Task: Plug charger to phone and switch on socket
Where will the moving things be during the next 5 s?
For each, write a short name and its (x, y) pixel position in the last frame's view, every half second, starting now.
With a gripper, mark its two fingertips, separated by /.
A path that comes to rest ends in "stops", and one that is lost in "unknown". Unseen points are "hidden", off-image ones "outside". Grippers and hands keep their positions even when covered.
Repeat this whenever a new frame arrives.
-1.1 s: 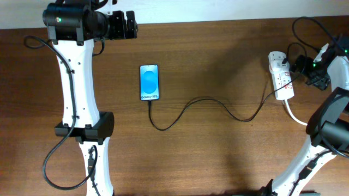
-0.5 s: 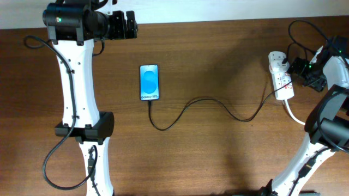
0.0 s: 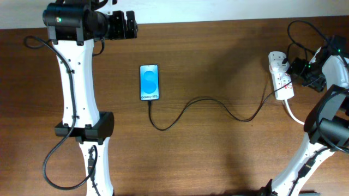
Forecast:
robot's left gripper: (108, 33)/(137, 29) (109, 33)/(137, 29) (109, 33)/(137, 29) (109, 33)/(137, 29) (109, 33)/(137, 29) (108, 33)/(137, 29) (108, 33)/(137, 29) (106, 47)/(134, 46) (99, 116)/(128, 121) (94, 123)/(124, 126) (94, 123)/(124, 126)
robot's right gripper: (287, 74)/(308, 86) (293, 72)/(314, 85) (332, 25)/outside (293, 68)/(329, 70) (254, 99)/(289, 84) (239, 119)/(269, 108) (236, 123)/(264, 113) stops

